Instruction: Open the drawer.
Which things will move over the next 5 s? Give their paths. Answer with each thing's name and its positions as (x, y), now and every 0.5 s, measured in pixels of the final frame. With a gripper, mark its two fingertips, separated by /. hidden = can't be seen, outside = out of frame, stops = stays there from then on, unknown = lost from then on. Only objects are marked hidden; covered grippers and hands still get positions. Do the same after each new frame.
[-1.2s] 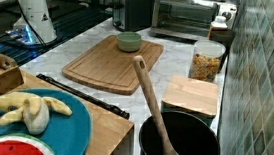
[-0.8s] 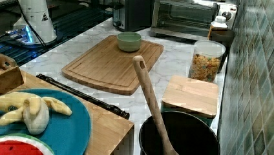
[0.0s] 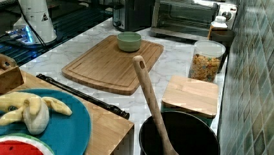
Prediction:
black two-finger robot gripper: outside outside (87, 46)/(115, 40) (86, 58)/(112, 51) (83, 78)/(108, 68) (77, 87)/(100, 76) (78, 89)/(100, 78) (81, 93)/(104, 82) (86, 98)/(108, 86) (77, 103)/(100, 92) (68, 109)/(92, 98)

